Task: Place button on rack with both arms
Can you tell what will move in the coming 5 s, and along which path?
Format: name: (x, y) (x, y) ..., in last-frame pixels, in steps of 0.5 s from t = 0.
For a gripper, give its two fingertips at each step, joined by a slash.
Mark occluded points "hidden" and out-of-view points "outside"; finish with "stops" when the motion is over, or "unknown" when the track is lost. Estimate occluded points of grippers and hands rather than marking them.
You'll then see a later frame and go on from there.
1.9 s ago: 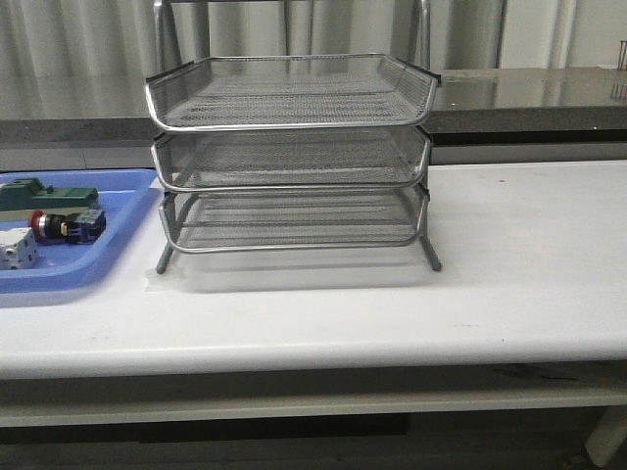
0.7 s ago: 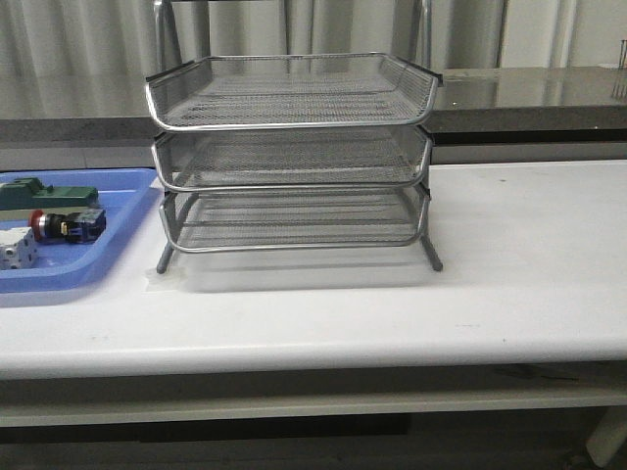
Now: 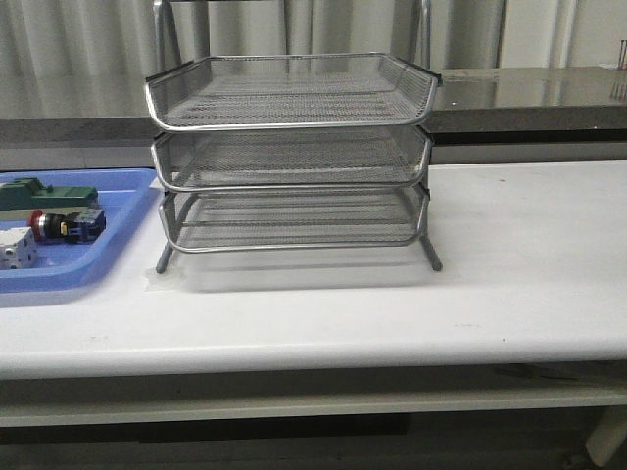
robot's right gripper: outside outside (578, 127)/(621, 159) (488, 159)/(515, 195) (431, 180)/(450, 215) (417, 152)/(433, 186) (401, 165)/(416, 197) (388, 162)/(400, 194) (390, 174)/(396, 187) (390, 173)/(394, 184) (390, 188)/(394, 199)

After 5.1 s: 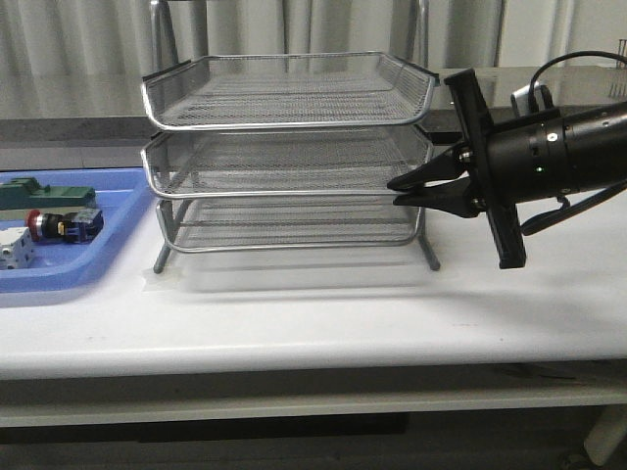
silver wire mesh tray: (289, 160) (287, 170) (286, 187) (285, 196) stops
robot's right gripper: (390, 195)/(394, 206) (401, 216)/(405, 228) (417, 258)/(422, 272) (426, 267)/(432, 282) (422, 264)/(440, 306) (412, 216)/(439, 285) (481, 221)/(530, 287) outside outside outside outside

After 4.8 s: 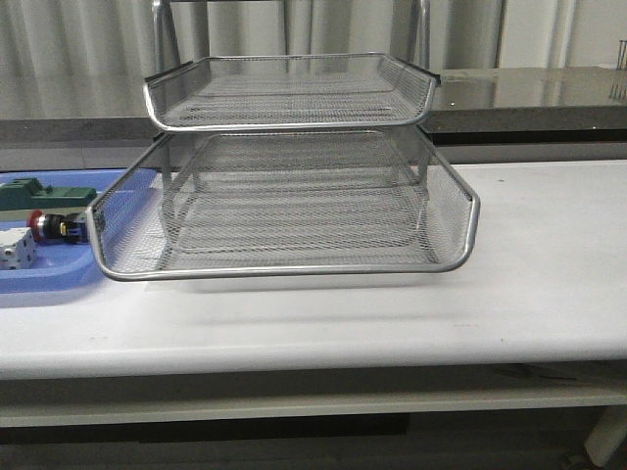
robot's left gripper: outside outside outside outside outside outside outside (34, 140)/(49, 169) (61, 182)/(71, 211) (74, 205)/(84, 234) (78, 211)/(88, 240)

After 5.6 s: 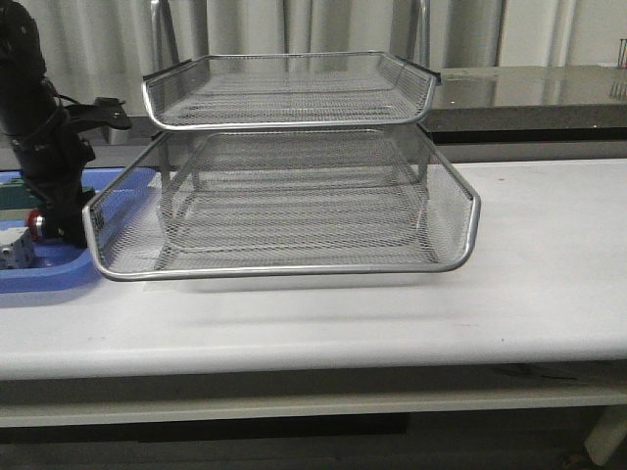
red push button switch: (67, 226) (62, 207) (35, 149) hidden hidden hidden hidden (239, 105) (268, 184) (275, 205) (275, 205)
robot's left gripper: (79, 218)/(89, 245) (80, 221)/(86, 238) (54, 156)/(63, 170) (3, 9)/(19, 22) outside outside outside (289, 112)/(297, 131) (308, 171)/(317, 192) (306, 168)/(319, 199) (273, 27)/(285, 53)

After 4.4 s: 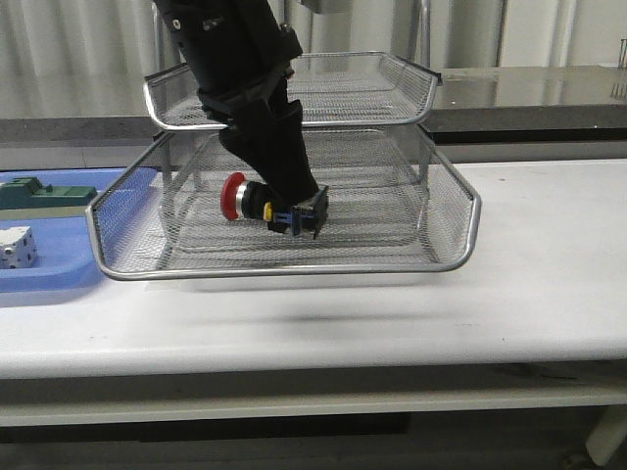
robot's left gripper: (307, 167)/(319, 198) (288, 67)/(300, 95) outside outside outside outside outside outside outside stops
robot's right gripper: outside outside outside outside outside outside outside outside outside outside (531, 212)/(531, 212)

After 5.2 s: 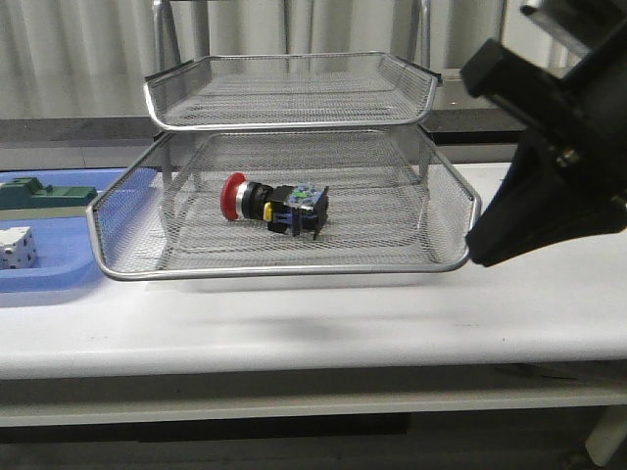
red push button switch: (275, 205) (275, 205) (276, 199) (277, 190) (279, 179) (283, 166) (284, 158) stops
silver wire mesh tray: (285, 198) (285, 198) (286, 194) (286, 187) (288, 179) (290, 169) (291, 162) stops
robot's right gripper: (473, 255)/(473, 255) (378, 341)/(378, 341) (367, 315)/(367, 315) (361, 309)/(361, 309) (319, 275)/(319, 275) (315, 242)/(315, 242) (337, 217)/(337, 217) (343, 209)/(343, 209) (318, 226)/(318, 226) (387, 191)/(387, 191) (599, 128)/(599, 128)

